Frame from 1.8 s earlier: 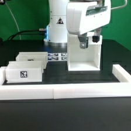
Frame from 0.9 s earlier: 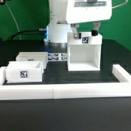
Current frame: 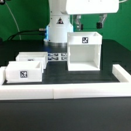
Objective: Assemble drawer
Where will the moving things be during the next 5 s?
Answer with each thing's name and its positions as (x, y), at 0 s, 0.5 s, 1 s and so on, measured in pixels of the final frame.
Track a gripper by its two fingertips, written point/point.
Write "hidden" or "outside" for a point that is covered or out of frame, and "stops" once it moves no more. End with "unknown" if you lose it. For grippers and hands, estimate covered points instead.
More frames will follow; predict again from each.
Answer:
white drawer housing: (85, 51) (85, 51) (85, 51) (85, 51) (85, 51) (84, 51) (84, 52) (85, 55) (87, 60) (91, 64) (93, 64)
gripper: (82, 29)/(98, 28) (87, 28)/(106, 28) (87, 30)/(106, 30) (88, 35)/(106, 34) (92, 39)/(102, 38) (97, 39)/(98, 39) (97, 39)/(98, 39) (97, 42)/(98, 42) (101, 46)/(103, 46) (107, 49)/(108, 49) (108, 48)/(110, 48)

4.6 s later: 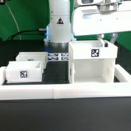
white drawer housing: (92, 65) (93, 64) (93, 63) (95, 62) (98, 61) (102, 60) (105, 61) (108, 64) (109, 65) stops
gripper: (107, 49)/(108, 49) (109, 48)/(110, 48) (111, 47)/(112, 47) (115, 47)/(116, 47) (112, 47)/(113, 47) (116, 46)/(117, 47) (118, 49)/(119, 49) (121, 52)/(122, 52) (122, 53)/(124, 54) (119, 52)/(128, 55) (115, 50)/(129, 52)

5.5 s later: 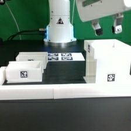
gripper: (101, 35)/(116, 33) (97, 35)/(116, 32) (74, 36)/(98, 32) (55, 40)/(79, 36) (45, 47)/(68, 45) (30, 56)/(51, 55) (30, 56)/(51, 54) (30, 64)/(51, 62) (29, 68)/(49, 67) (29, 70)/(49, 69) (29, 71)/(49, 70)

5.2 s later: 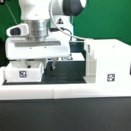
white drawer with knob: (24, 72) (23, 72) (25, 70) (28, 68) (39, 65) (40, 66) (44, 69) (50, 70) (55, 71) (61, 72) (64, 72)
gripper: (30, 71)/(49, 70) (38, 71)/(40, 71) (39, 71)/(40, 71) (44, 67)/(46, 67) (54, 64)/(56, 64) (54, 65)/(56, 64) (54, 66)/(56, 66) (55, 67)/(56, 67) (56, 67)/(57, 67) (56, 68)/(56, 68) (58, 69)/(58, 68)

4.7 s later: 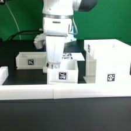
white drawer with knob: (62, 72) (66, 72) (67, 74) (69, 75) (71, 75) (72, 75) (73, 75) (74, 76) (78, 76) (79, 76) (81, 76)
gripper: (56, 68)/(56, 68) (59, 69)/(59, 69) (59, 69)/(59, 69) (61, 71)/(61, 71) (63, 71)/(63, 71) (64, 73)/(64, 72) (65, 73)/(65, 72) (65, 73)/(65, 72) (68, 73)/(68, 72) (70, 73)/(70, 72) (71, 73)/(71, 72)

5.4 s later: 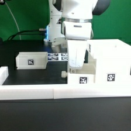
white drawer with knob: (82, 76) (84, 76) (85, 76) (85, 77) (85, 77) (85, 77) (85, 77) (86, 77) (86, 76) stops
gripper: (73, 73)/(73, 72) (73, 73)/(73, 72) (76, 73)/(76, 72) (76, 73)/(75, 69) (75, 66)/(75, 60) (63, 63)/(64, 57) (48, 68)/(49, 61) (57, 73)/(54, 66) (62, 77)/(61, 69) (62, 77)/(62, 69) (62, 77)/(62, 69)

